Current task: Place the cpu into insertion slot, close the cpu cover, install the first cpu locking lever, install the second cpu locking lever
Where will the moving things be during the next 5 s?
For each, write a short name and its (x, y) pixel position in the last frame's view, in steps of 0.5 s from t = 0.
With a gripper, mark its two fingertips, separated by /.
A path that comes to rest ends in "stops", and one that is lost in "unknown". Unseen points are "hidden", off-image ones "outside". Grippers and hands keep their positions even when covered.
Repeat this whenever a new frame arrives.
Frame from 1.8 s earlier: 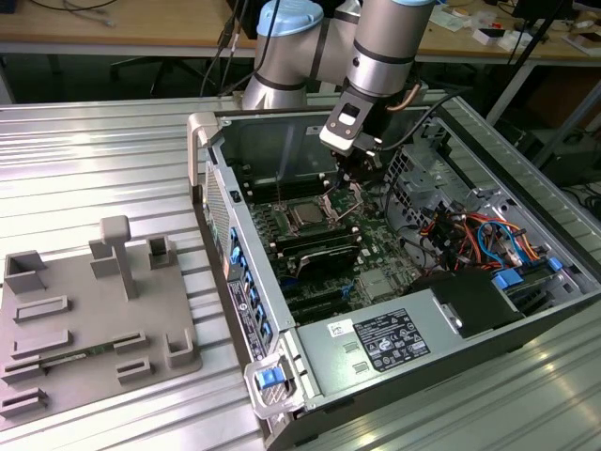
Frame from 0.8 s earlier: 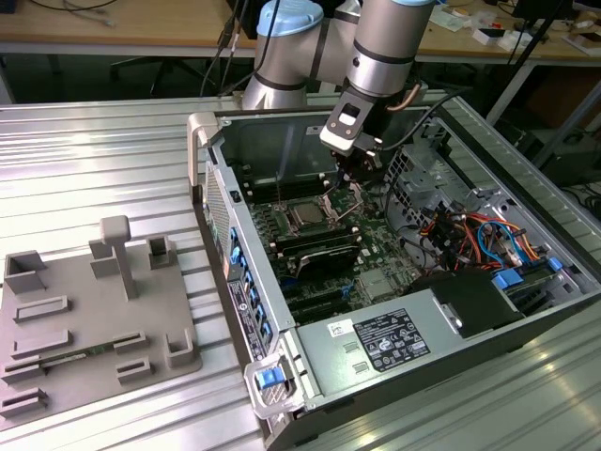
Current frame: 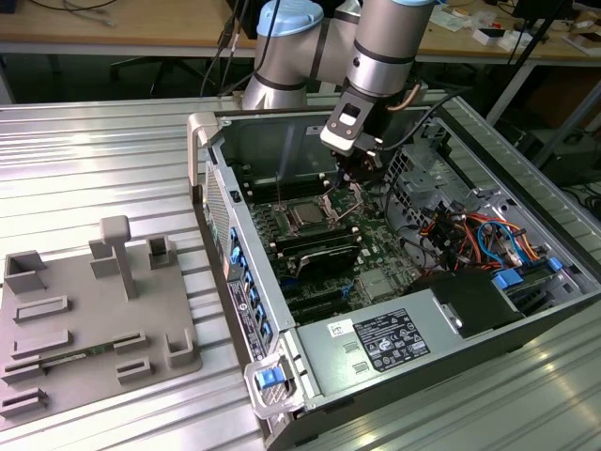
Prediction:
gripper: (343, 185)/(343, 184) (349, 184)/(349, 184) (350, 182)/(350, 181) (354, 180)/(354, 180) (364, 179)/(364, 178) (372, 177)/(372, 177) (374, 179)/(374, 179) (371, 184)/(371, 184) (368, 188)/(368, 188) stops

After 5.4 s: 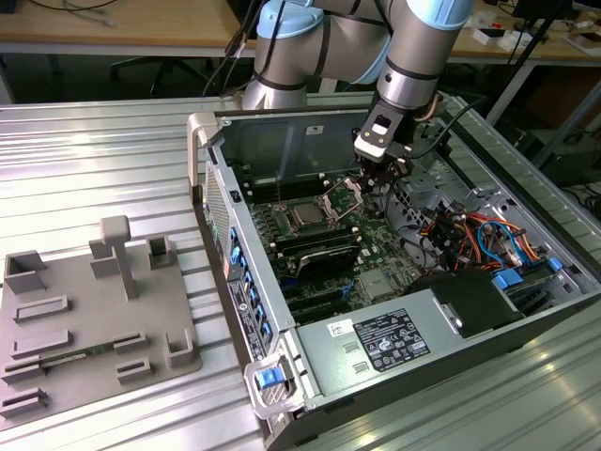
gripper: (366, 189)/(366, 189) (366, 189)/(366, 189) (366, 189)/(365, 189) (365, 189)/(365, 189) (364, 189)/(363, 189) (361, 190)/(361, 190) (359, 190)/(359, 190) (356, 191)/(355, 191) (353, 191)/(353, 191) stops

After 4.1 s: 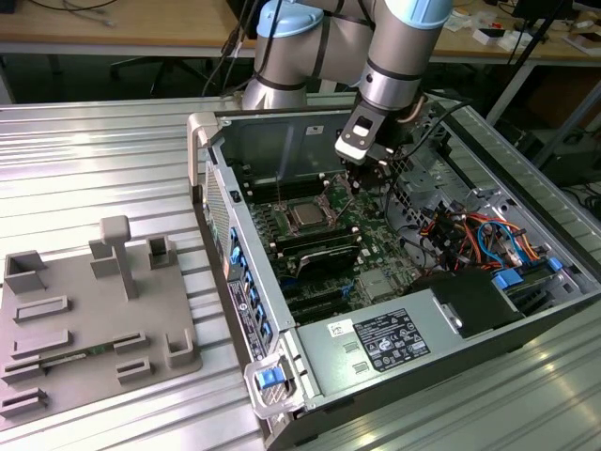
metal CPU socket cover: (336, 196) (335, 196) (334, 196) (334, 196) (332, 196) (330, 196) (324, 199) (310, 214) stops
gripper: (352, 191)/(352, 191) (350, 192)/(349, 192) (348, 192)/(348, 192) (347, 192)/(346, 192) (345, 193)/(344, 192) (342, 193)/(342, 193) (339, 194)/(339, 193) (336, 194)/(336, 194) (334, 194)/(334, 194) (331, 195)/(331, 195) (327, 196)/(327, 195)

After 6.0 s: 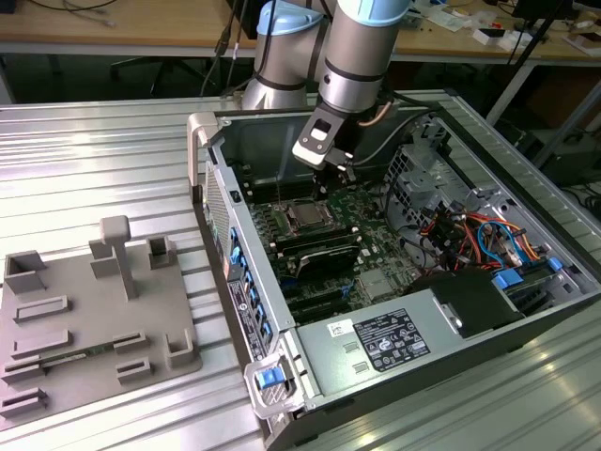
gripper: (320, 197)/(320, 197) (320, 197)/(320, 197) (320, 197)/(320, 197) (318, 198)/(318, 198) (306, 203)/(305, 203) (300, 208)/(300, 208) (299, 211)/(298, 211) (298, 213)/(298, 212) (299, 210)/(299, 210) (296, 213)/(296, 213) (295, 215)/(295, 215)

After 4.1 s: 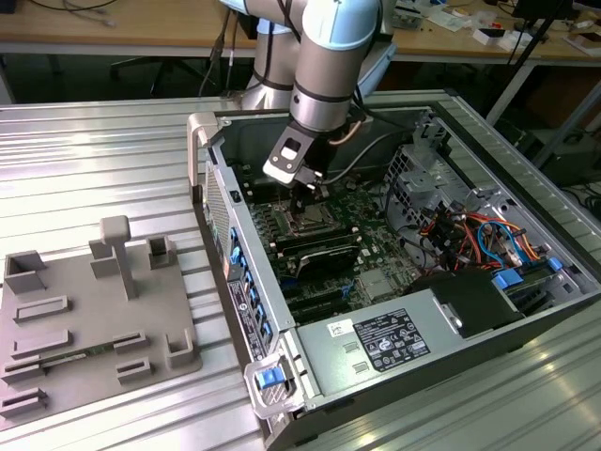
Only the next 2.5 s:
gripper: (298, 210)/(298, 210) (295, 214)/(295, 213) (295, 215)/(295, 214) (296, 212)/(296, 212) (305, 211)/(305, 211) (312, 210)/(312, 210)

